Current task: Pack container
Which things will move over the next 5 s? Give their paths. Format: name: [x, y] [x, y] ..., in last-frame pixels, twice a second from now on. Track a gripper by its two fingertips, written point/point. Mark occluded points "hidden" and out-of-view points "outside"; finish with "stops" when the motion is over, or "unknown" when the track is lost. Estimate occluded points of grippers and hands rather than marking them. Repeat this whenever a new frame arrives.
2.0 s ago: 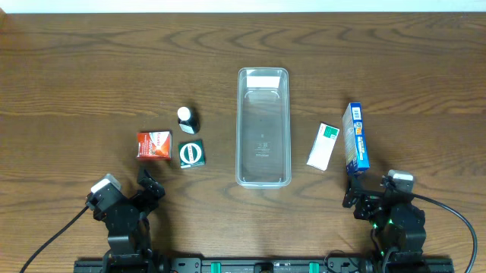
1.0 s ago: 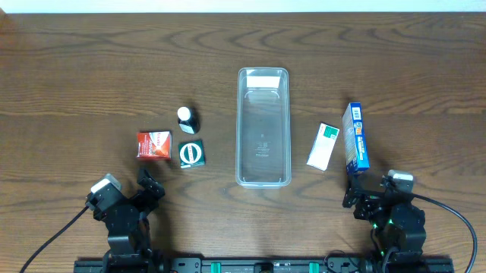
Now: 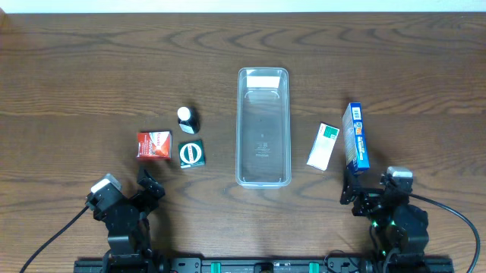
long blue box: [355, 139] [355, 139] [355, 139] [355, 139] [355, 139] [356, 133] [328, 101] [272, 98] [255, 107] [250, 111] [250, 111]
robot's right gripper: [346, 170]/[382, 172] [347, 147]/[386, 151] [349, 107]/[379, 109] [344, 129]/[368, 131] [347, 137]/[362, 139] [354, 138]/[359, 138] [338, 96]/[341, 96] [265, 100]/[270, 100] [254, 105]/[261, 106] [248, 103]/[264, 107] [251, 102]/[265, 106]

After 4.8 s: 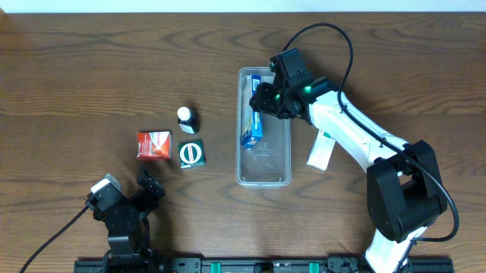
white and green box: [323, 146] [323, 146] [323, 146] [323, 146] [323, 146] [323, 146] [323, 146] [323, 146] [325, 148] [324, 132] [314, 108]
robot's right gripper: [251, 102]/[266, 106] [261, 101]/[277, 104] [258, 94]/[266, 94] [248, 95]/[248, 95] [244, 98]/[244, 98] [292, 99]/[296, 99] [311, 127]/[338, 132] [313, 136]/[339, 145] [318, 143]/[337, 150] [322, 146]/[337, 149] [298, 102]/[313, 103]

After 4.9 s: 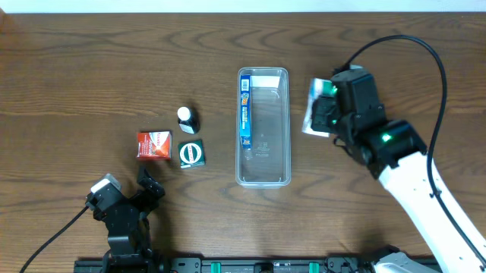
white and green box: [318, 107] [289, 112] [268, 116] [268, 118] hidden hidden hidden hidden hidden [267, 118] [267, 118]
robot's right gripper: [308, 103]/[323, 105] [262, 104]/[276, 104] [255, 99]/[277, 96] [264, 122]/[264, 122] [263, 137]/[263, 137] [266, 133]/[266, 133] [267, 142]/[267, 142] [265, 148]/[265, 148] [269, 137]/[269, 137] [267, 120]/[267, 120] [267, 126]/[267, 126]

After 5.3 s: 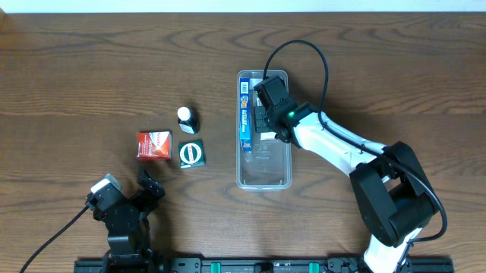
robot's left gripper: [111, 190]/[141, 168] [111, 190]/[141, 168] [111, 190]/[141, 168] [111, 190]/[141, 168] [116, 191]/[147, 170] [96, 141]/[134, 119] [99, 131]/[137, 110] [112, 144]/[148, 127] [122, 152]/[157, 138] [135, 149]/[167, 142] [140, 151]/[171, 145]
robot's right gripper: [266, 114]/[266, 114] [285, 88]/[285, 88] [310, 112]/[331, 114] [323, 128]/[359, 137] [353, 124]/[392, 142] [353, 128]/[392, 146] stops

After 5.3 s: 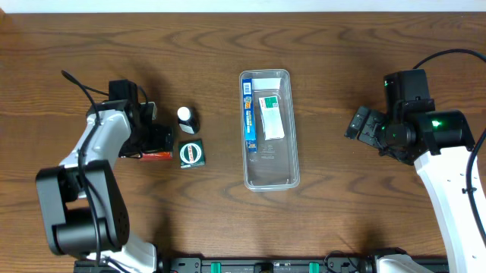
red box: [156, 146] [155, 146] [144, 141] [186, 140] [211, 139] hidden hidden hidden [270, 170] stops
robot's left gripper: [140, 152]/[171, 147] [140, 156]/[169, 150] [130, 147]/[157, 140] [149, 140]/[179, 137] [236, 151]/[264, 156] [250, 161]/[275, 164] [252, 164]/[276, 167] [249, 162]/[280, 164] [222, 162]/[260, 165] [161, 154]/[200, 145] [164, 150]/[199, 140]

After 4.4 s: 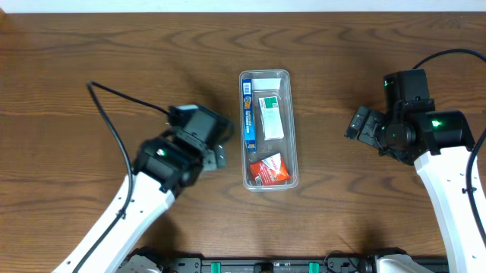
robot's left gripper: [166, 156]/[207, 148] [164, 151]/[200, 141] [163, 151]/[198, 141] [165, 122]/[203, 118] [166, 115]/[198, 112] [175, 116]/[190, 115] [179, 113]/[187, 113] [178, 117]/[187, 117] [220, 128]/[230, 131] [261, 141]/[269, 146] [267, 129]/[275, 130]

